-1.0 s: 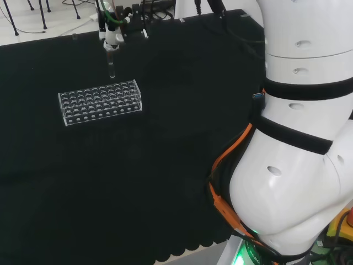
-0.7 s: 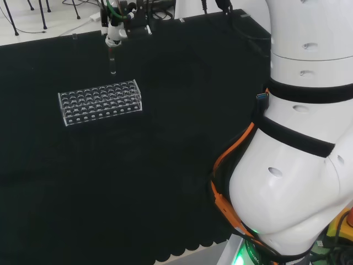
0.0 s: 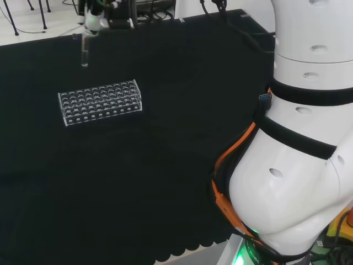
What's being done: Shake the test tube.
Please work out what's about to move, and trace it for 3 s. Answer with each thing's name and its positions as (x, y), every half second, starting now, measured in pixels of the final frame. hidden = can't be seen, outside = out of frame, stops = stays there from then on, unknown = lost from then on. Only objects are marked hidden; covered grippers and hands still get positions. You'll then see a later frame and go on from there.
clear test tube: (85, 49) (78, 50) (138, 52) (131, 50) (121, 50) (106, 54) (97, 56)
robot's hand: (94, 30) (87, 30) (143, 34) (152, 27) (113, 32) (83, 36) (116, 38)

